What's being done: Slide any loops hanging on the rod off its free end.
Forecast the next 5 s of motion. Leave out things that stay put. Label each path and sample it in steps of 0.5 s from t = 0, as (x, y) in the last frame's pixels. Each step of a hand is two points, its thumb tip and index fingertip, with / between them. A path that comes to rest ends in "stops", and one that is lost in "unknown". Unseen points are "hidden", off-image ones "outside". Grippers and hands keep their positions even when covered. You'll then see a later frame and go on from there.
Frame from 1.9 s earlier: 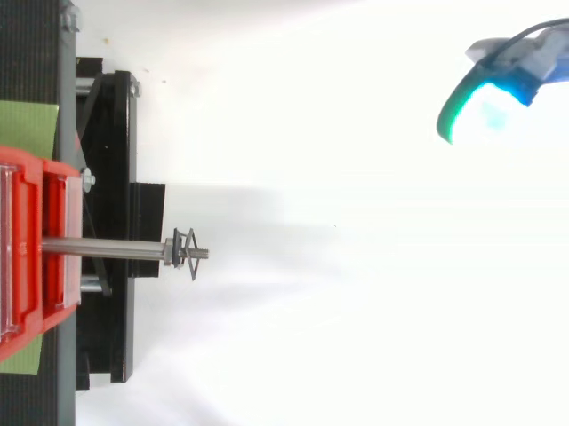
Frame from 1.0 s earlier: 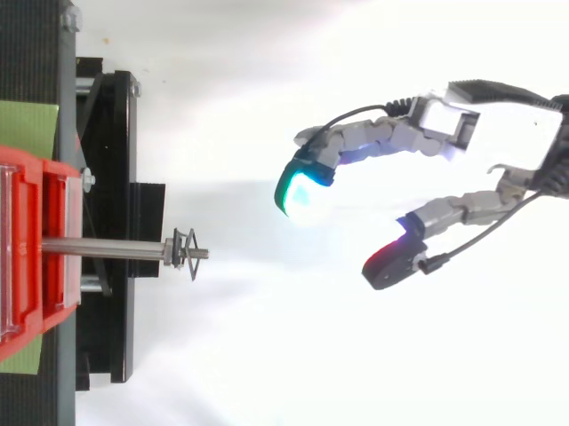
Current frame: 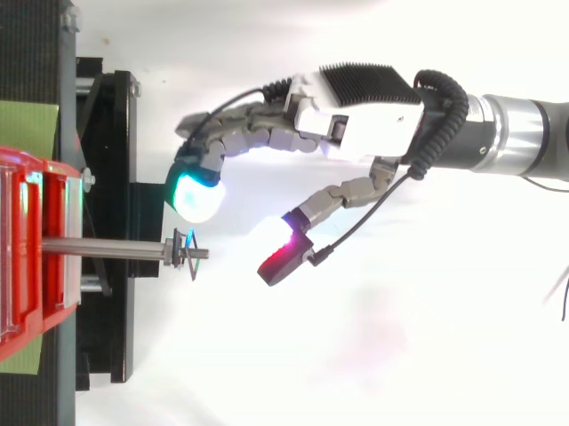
black rectangular loop: (191, 254) (191, 254) (191, 254) (191, 254) (192, 252) (192, 251) (198, 252) (201, 249) (209, 250) (227, 239) (257, 224)
black rectangular loop: (179, 248) (179, 248) (179, 248) (179, 248) (180, 248) (181, 248) (190, 249) (192, 249) (196, 255) (210, 248) (241, 238)
black rectangular loop: (176, 248) (176, 248) (176, 248) (176, 248) (176, 248) (176, 248) (181, 250) (183, 251) (189, 258) (208, 256) (240, 247)
robot hand: (257, 270)/(183, 217) (252, 250)/(173, 191) (238, 268)/(155, 208) (226, 295)/(146, 239) (216, 299)/(147, 242) (205, 302)/(148, 246) (204, 297)/(165, 247) (201, 292)/(171, 248) (211, 299)/(183, 255) (233, 294)/(210, 255) (266, 281)/(248, 247)

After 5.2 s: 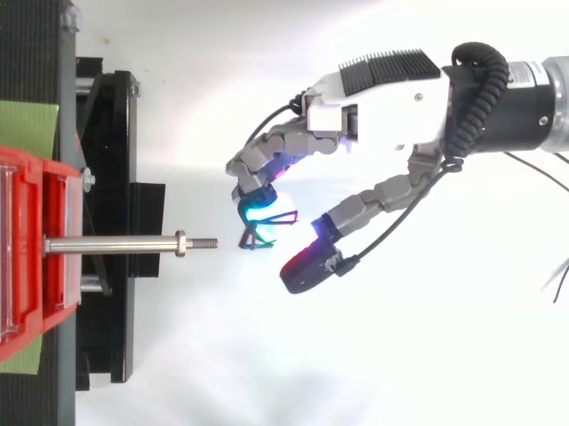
black rectangular loop: (271, 219) (294, 241) (284, 226) (290, 236) (296, 240) (301, 244) (304, 241) (305, 242) (307, 240) (309, 236) (309, 231)
black rectangular loop: (256, 235) (286, 260) (269, 241) (279, 247) (280, 244) (280, 241) (284, 244) (285, 244) (296, 245) (302, 243) (301, 240)
black rectangular loop: (254, 244) (224, 249) (215, 253) stops
robot hand: (280, 276)/(265, 243) (300, 267)/(284, 239) (293, 256)/(285, 239) (298, 259)/(289, 237) (298, 254)/(292, 236) (298, 249)/(294, 234) (307, 258)/(297, 237) (305, 256)/(299, 238) (302, 250)/(298, 239) (302, 248)/(299, 239) (306, 256)/(300, 239)

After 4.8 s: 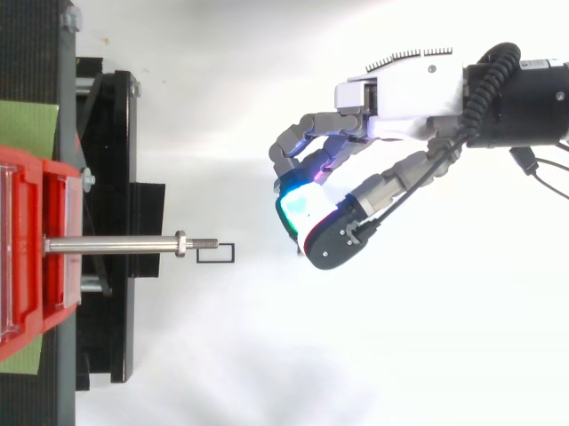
black rectangular loop: (309, 231) (309, 231) (310, 258) (309, 250) (311, 246) (312, 245) (313, 244) (312, 242) (309, 240) (303, 235) (297, 231)
black rectangular loop: (301, 241) (300, 240) (284, 241) (282, 207) stops
robot hand: (304, 254)/(300, 239) (309, 259)/(300, 239) (302, 254)/(299, 244) (299, 248)/(300, 247) (304, 257)/(300, 248) (302, 255)/(300, 245) (299, 252)/(300, 243) (297, 248)/(299, 240) (294, 243)/(298, 236) (291, 242)/(292, 232) (287, 241)/(287, 227)

